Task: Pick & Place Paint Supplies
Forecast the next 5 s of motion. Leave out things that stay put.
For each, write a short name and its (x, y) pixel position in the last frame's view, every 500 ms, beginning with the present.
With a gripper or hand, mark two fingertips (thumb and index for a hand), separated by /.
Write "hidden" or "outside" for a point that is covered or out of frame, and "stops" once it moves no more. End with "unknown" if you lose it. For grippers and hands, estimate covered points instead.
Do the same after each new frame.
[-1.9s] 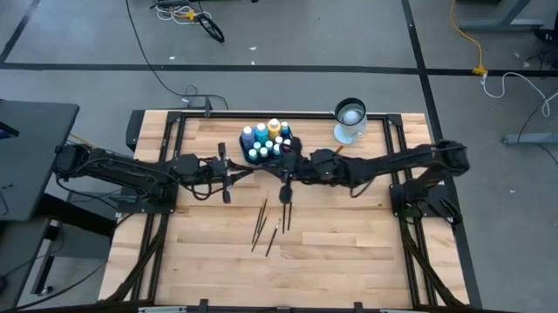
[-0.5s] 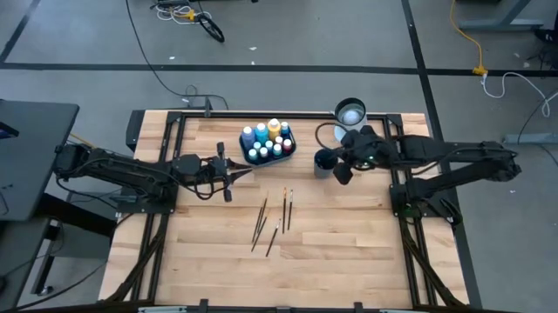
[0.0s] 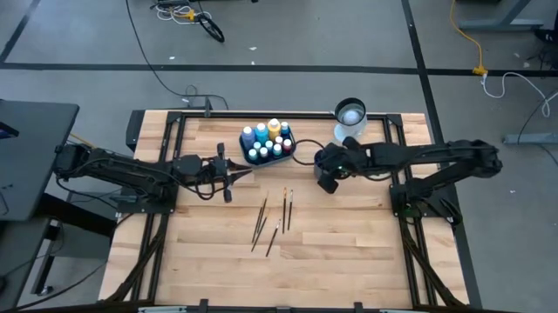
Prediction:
thin dark paintbrush: (258, 222) (258, 222) (258, 222) (258, 222) (258, 222) (258, 222) (258, 222) (258, 222) (258, 222) (254, 221) (246, 211)
robot's left gripper: (252, 168)/(252, 170) (252, 168)/(252, 171) (252, 168)/(252, 171) (250, 166)/(251, 169) (250, 165)/(251, 168) (250, 165)/(250, 168) (250, 186)/(250, 189) (254, 199)/(255, 204) stops
robot's right gripper: (324, 164)/(325, 163) (316, 156)/(319, 151) (286, 183)/(286, 174) (280, 221)/(282, 212) (287, 212)/(290, 204) (280, 212)/(282, 203) (271, 217)/(272, 208) (274, 246)/(271, 235) (275, 239)/(272, 230) (275, 238)/(274, 236) (272, 237)/(271, 236)

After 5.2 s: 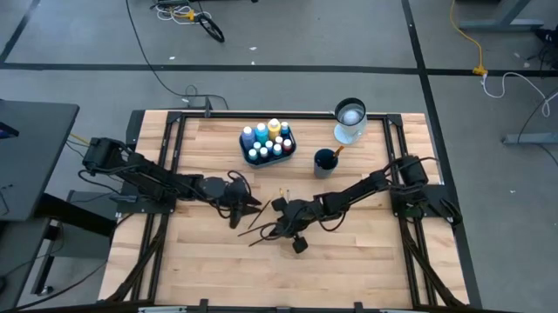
black paintbrush with silver ferrule: (267, 237) (273, 223) (272, 216) (269, 210) (261, 204) (265, 195) (267, 191) (269, 190) (269, 190) (280, 191) (327, 165)
robot's left gripper: (261, 204)/(261, 210) (256, 217)/(256, 222) (257, 212)/(257, 217) (256, 212)/(256, 216) (257, 208)/(257, 209) (266, 197)/(266, 198) (272, 190)/(272, 192) (274, 189)/(273, 190) (273, 188)/(273, 191) (274, 185)/(274, 193) (273, 177)/(274, 189)
robot's right gripper: (271, 236)/(271, 236) (266, 215)/(266, 214) (265, 216)/(264, 215) (262, 210)/(262, 209) (261, 204)/(261, 200) (288, 184)/(288, 181) (286, 188)/(287, 181) (276, 193)/(276, 184) (275, 189)/(275, 188) (280, 190)/(280, 189) (319, 163)/(320, 162)

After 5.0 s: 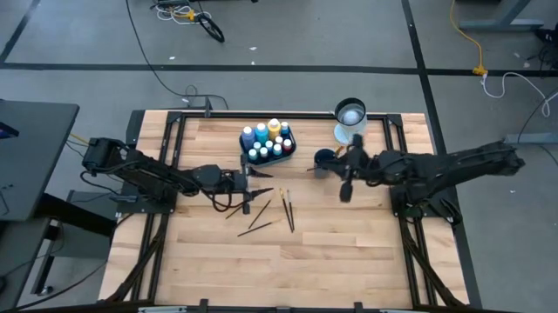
thin dark paintbrush: (243, 205) (243, 205) (243, 205) (243, 205) (243, 205) (244, 202) (257, 192) (258, 180) (256, 176) (256, 177) (263, 175)
robot's left gripper: (273, 177)/(274, 189) (273, 177)/(274, 189) (267, 180)/(269, 190) (251, 186)/(254, 194) (257, 188)/(260, 197) (257, 189)/(258, 192) (271, 189)/(271, 189) (265, 171)/(265, 171) stops
robot's right gripper: (319, 163)/(320, 162) (332, 157)/(332, 157) (327, 160)/(329, 157) (314, 160)/(315, 156) (301, 174)/(302, 169) (301, 172)/(302, 167) (302, 170)/(302, 165) (296, 172)/(296, 167) (257, 184)/(257, 173) (250, 183)/(250, 177) (257, 177)/(257, 176)

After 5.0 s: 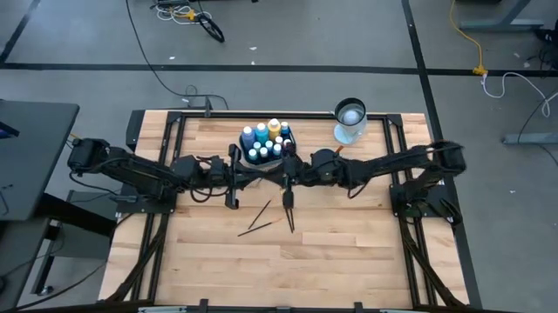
thin dark paintbrush: (264, 175) (317, 161) (328, 158) stops
person's hand: outside outside outside outside outside outside (231, 20)/(228, 26) (286, 17)/(283, 23) (346, 23)/(342, 28) (371, 29)/(367, 34) outside
robot's left gripper: (263, 172)/(263, 174) (266, 177)/(266, 179) (266, 178)/(266, 179) (266, 178)/(266, 179) (266, 178)/(266, 179) (267, 181)/(267, 182) (261, 186)/(262, 191) (259, 201)/(259, 207) (251, 217)/(250, 223) stops
robot's right gripper: (259, 175)/(259, 174) (308, 147)/(308, 146) (316, 151)/(317, 151) (319, 157)/(321, 155) (319, 158)/(321, 154) (312, 151)/(317, 146) (301, 168)/(304, 160) (287, 193)/(288, 184) (267, 228)/(265, 220) (272, 238)/(271, 231) (278, 224)/(278, 215)

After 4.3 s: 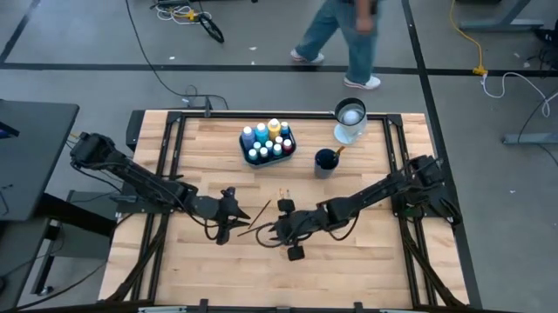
thin dark paintbrush: (259, 228) (259, 228) (259, 228) (265, 220) (276, 206) (296, 182) (317, 162) (330, 158) (336, 156) (332, 158) hidden
thin dark paintbrush: (262, 211) (262, 211) (262, 211) (264, 208) (268, 204) stops
person's hand: (371, 29)/(367, 34) outside outside outside outside outside outside outside (521, 13)/(517, 18) (527, 9)/(525, 14) (531, 5)/(528, 10)
robot's left gripper: (250, 218)/(249, 224) (250, 218)/(249, 224) (250, 218)/(249, 224) (250, 218)/(249, 224) (251, 216)/(250, 222) (257, 211)/(256, 217) (261, 188)/(261, 195) (261, 176)/(263, 182) stops
robot's right gripper: (270, 239)/(268, 231) (273, 230)/(272, 221) (278, 223)/(279, 214) (281, 220)/(281, 219) (290, 208)/(290, 208) (317, 172)/(317, 172) (341, 144)/(341, 144) (357, 139)/(357, 139) (353, 149)/(353, 149) (345, 154)/(344, 153) (342, 156)/(340, 153)

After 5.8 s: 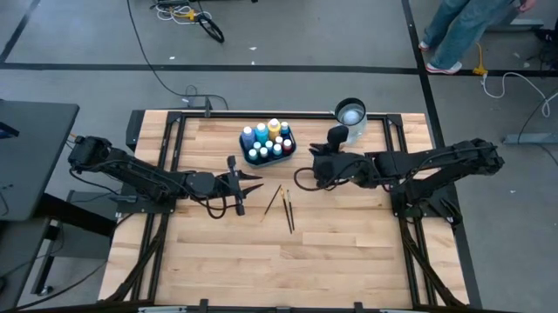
thin dark paintbrush: (271, 203) (271, 203) (271, 203) (271, 203) (271, 203) (271, 203) (271, 203) (274, 205) (276, 207) (276, 210) (276, 213)
robot's left gripper: (262, 177)/(263, 184) (262, 178)/(263, 184) (261, 198)/(261, 204) (254, 217)/(254, 223) (263, 212)/(266, 223) (261, 212)/(265, 222) (260, 213)/(262, 216) (261, 210)/(261, 210) (261, 214)/(261, 214) stops
robot's right gripper: (310, 148)/(311, 144) (297, 178)/(297, 172) (285, 201)/(286, 189) (282, 212)/(282, 202) (278, 216)/(279, 205) (279, 216)/(279, 205) (279, 216)/(279, 205) (279, 216)/(279, 205) (275, 216)/(275, 206) (274, 220)/(274, 211) (272, 215)/(272, 214)

